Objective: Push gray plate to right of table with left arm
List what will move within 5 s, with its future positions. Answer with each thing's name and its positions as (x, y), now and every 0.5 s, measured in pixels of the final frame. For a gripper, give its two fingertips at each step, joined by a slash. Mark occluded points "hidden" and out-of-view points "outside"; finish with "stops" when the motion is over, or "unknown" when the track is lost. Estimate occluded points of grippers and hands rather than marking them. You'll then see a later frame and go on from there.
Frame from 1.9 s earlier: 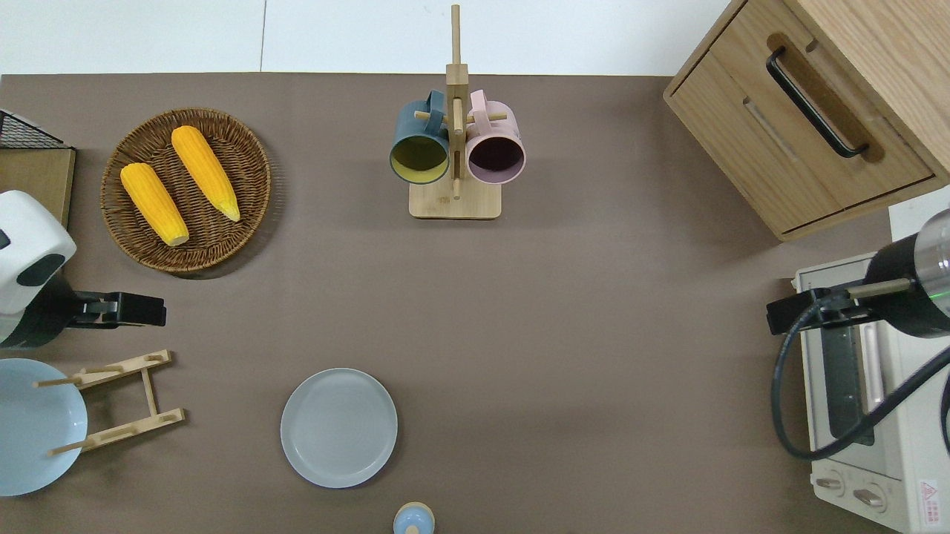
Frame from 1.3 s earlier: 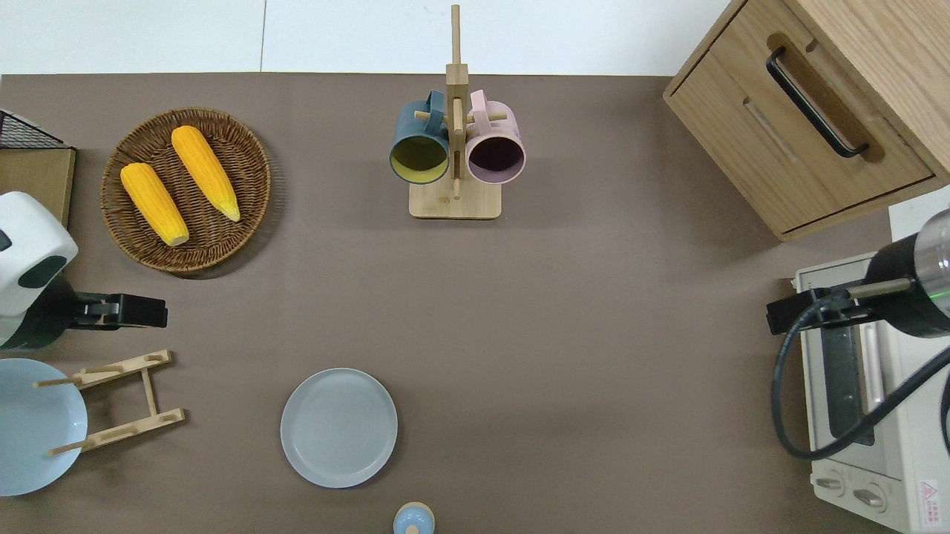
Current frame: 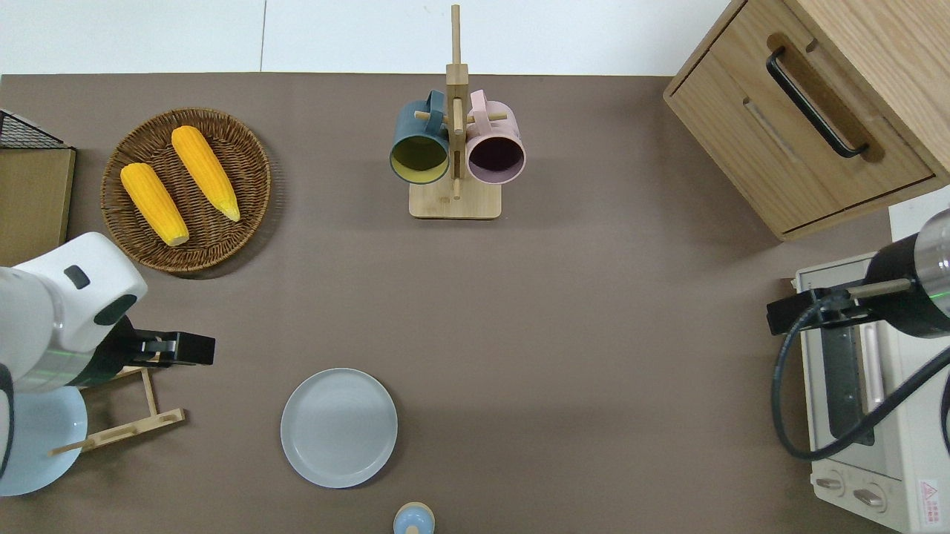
robot's left gripper: (208, 358)/(132, 358) (246, 386)/(174, 384) (272, 398)/(206, 397) (279, 408)/(217, 409) (281, 409)/(221, 412) (294, 412)/(237, 415) (308, 411)/(253, 414) (310, 411)/(256, 414) (304, 411)/(268, 413) (288, 410)/(286, 410) (287, 410)/(287, 410)

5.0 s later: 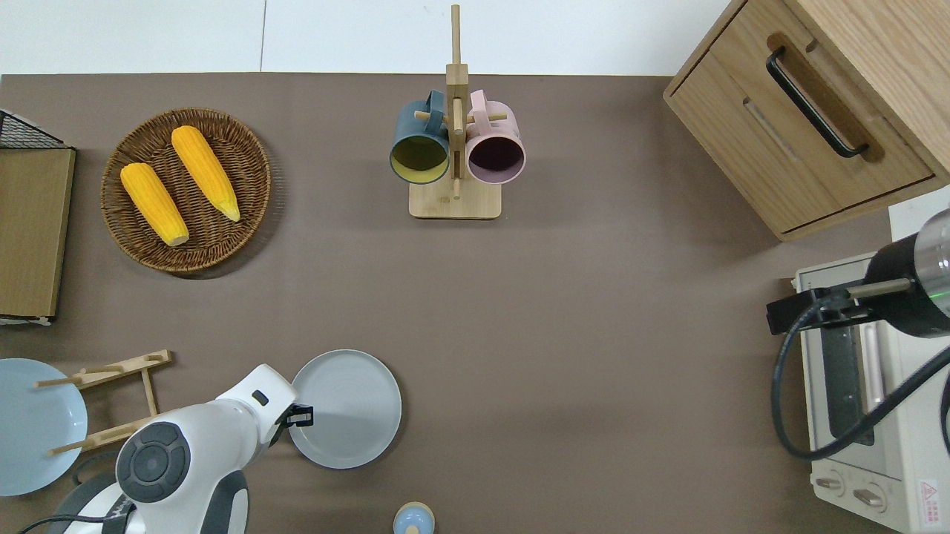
gray plate: (343, 409) (379, 403) (416, 397) (465, 393) (506, 387) (548, 382) (577, 380) (606, 377) (614, 377) stops
robot's left gripper: (287, 410)/(287, 410) (309, 406)/(308, 406) (358, 405)/(357, 405) (408, 402)/(408, 402) (448, 398)/(448, 398) (494, 396)/(493, 397) (524, 395)/(523, 395) (552, 395)/(552, 395) (559, 394)/(558, 394) (577, 389)/(549, 398) (587, 384)/(539, 401)

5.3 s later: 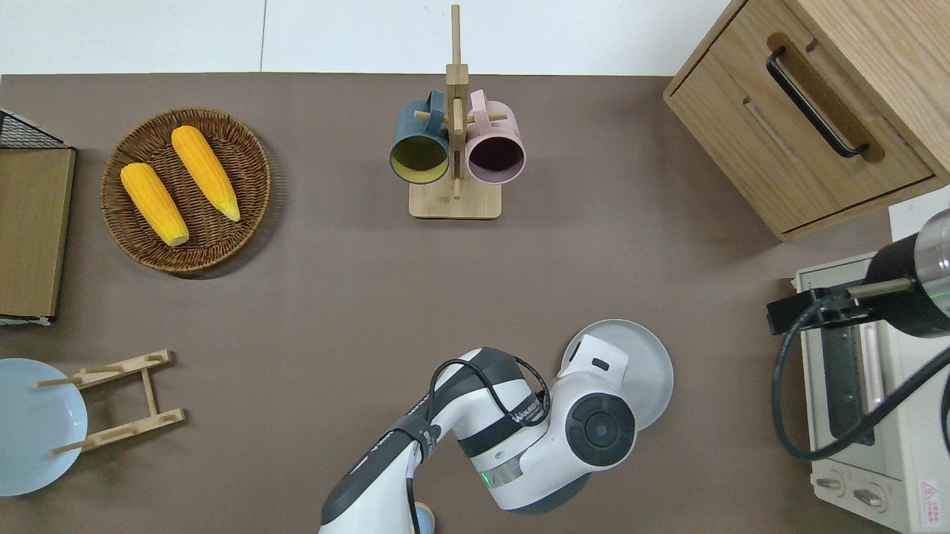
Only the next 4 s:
robot's left gripper: (583, 380)/(534, 397) (556, 367)/(505, 381) (516, 366)/(461, 378) (465, 357)/(405, 368) (406, 350)/(341, 359) (329, 336)/(260, 343) (231, 334)/(158, 335) (180, 333)/(105, 332) (173, 328)/(95, 327)

